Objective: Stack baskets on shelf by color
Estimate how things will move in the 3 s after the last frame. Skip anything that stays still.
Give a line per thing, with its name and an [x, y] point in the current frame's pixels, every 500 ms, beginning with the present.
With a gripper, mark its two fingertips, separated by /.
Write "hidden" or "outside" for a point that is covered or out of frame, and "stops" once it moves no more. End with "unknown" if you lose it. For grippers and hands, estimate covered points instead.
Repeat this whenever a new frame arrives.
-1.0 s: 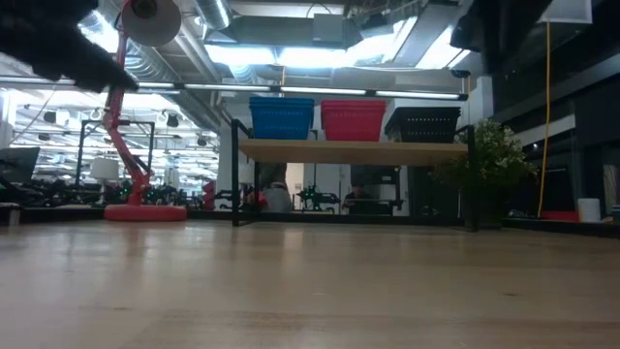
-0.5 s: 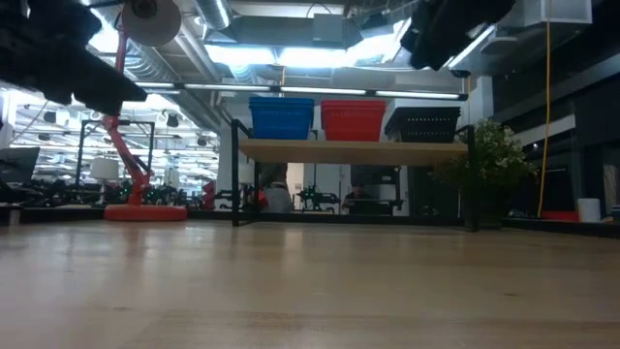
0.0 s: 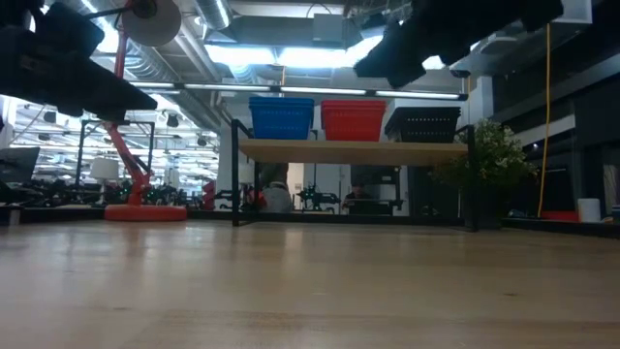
robot's right gripper: [369, 52]/[357, 67] [405, 148]/[390, 156] [523, 137]/[501, 146] [570, 33]/[537, 52] [570, 16]/[538, 35] stops

